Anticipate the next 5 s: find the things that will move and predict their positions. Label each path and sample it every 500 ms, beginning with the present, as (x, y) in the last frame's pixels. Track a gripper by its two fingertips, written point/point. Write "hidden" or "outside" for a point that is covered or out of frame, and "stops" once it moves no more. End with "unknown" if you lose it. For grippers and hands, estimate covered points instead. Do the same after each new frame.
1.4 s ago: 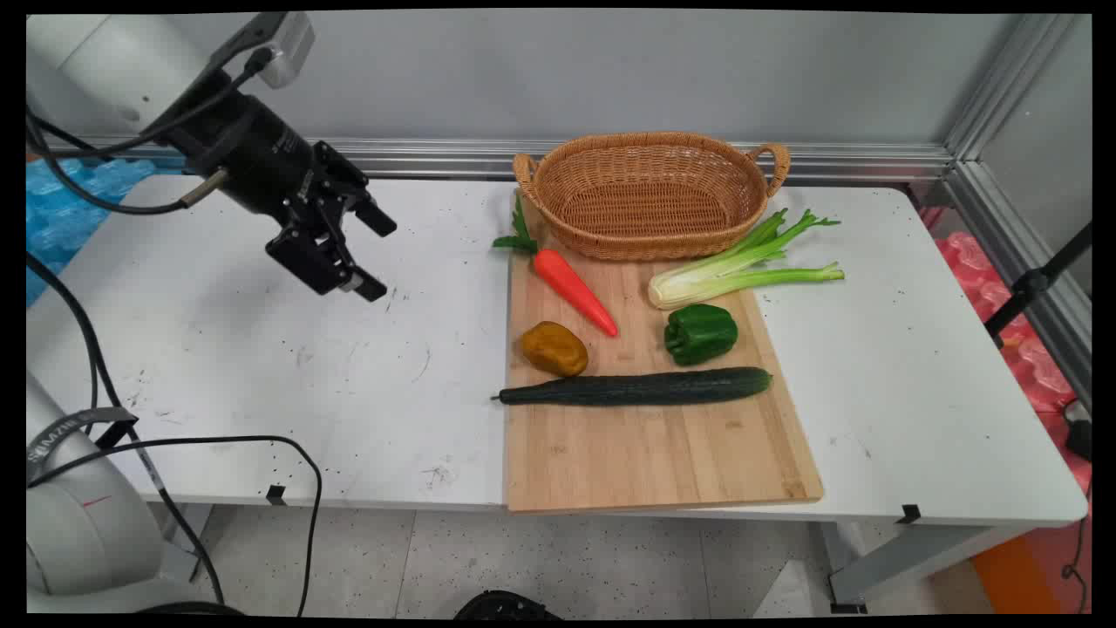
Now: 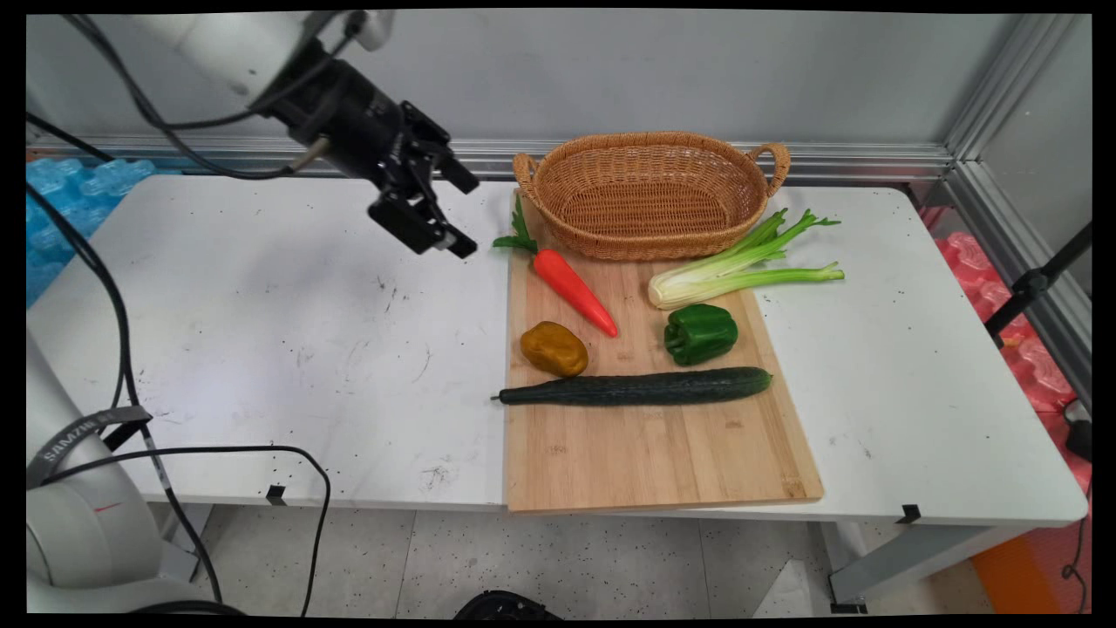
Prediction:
brown potato: (553, 349) (553, 349) (553, 349) (553, 349) (553, 349) (554, 349) (554, 348) (553, 341) (553, 312) (555, 249) (559, 178)
robot gripper: (471, 251)/(474, 187) (502, 274)/(514, 208) (518, 303)/(541, 237) (527, 331)/(558, 268) (534, 354)/(571, 296) (535, 365)/(572, 313) (536, 374)/(574, 328) (542, 363)/(572, 325) (546, 332)/(572, 297) (557, 266)/(571, 230) (570, 189)/(571, 161)

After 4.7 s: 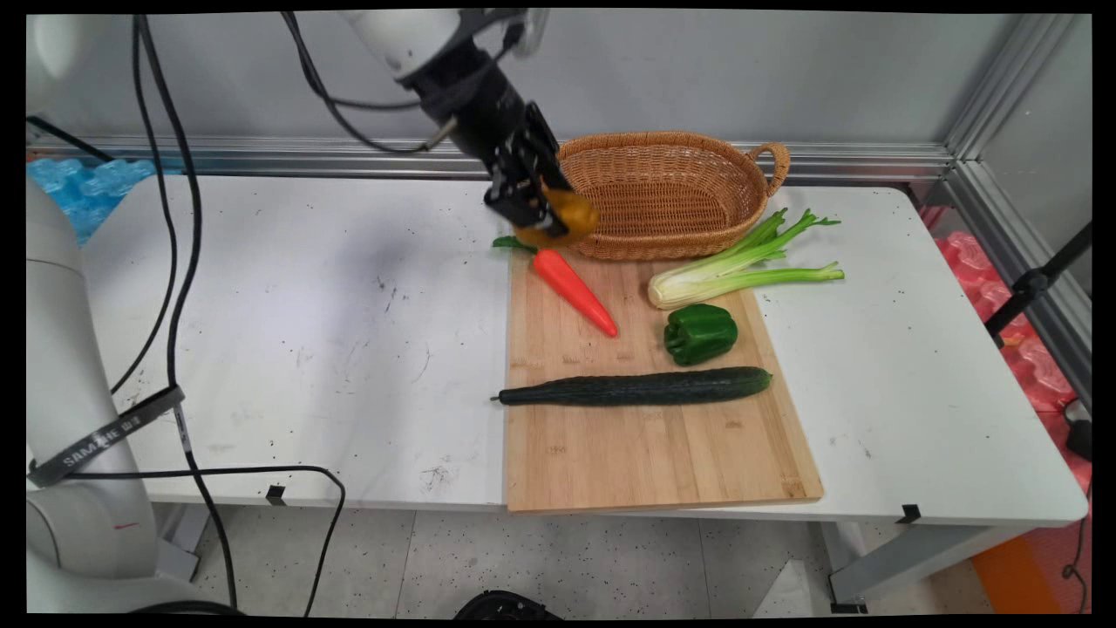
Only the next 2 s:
brown potato: (556, 218) (564, 150) (582, 117) (599, 126) (602, 162)
robot gripper: (563, 232)/(570, 197) (578, 158)/(575, 135) (598, 122)/(591, 106) (616, 129)/(606, 115) (621, 163)/(609, 150)

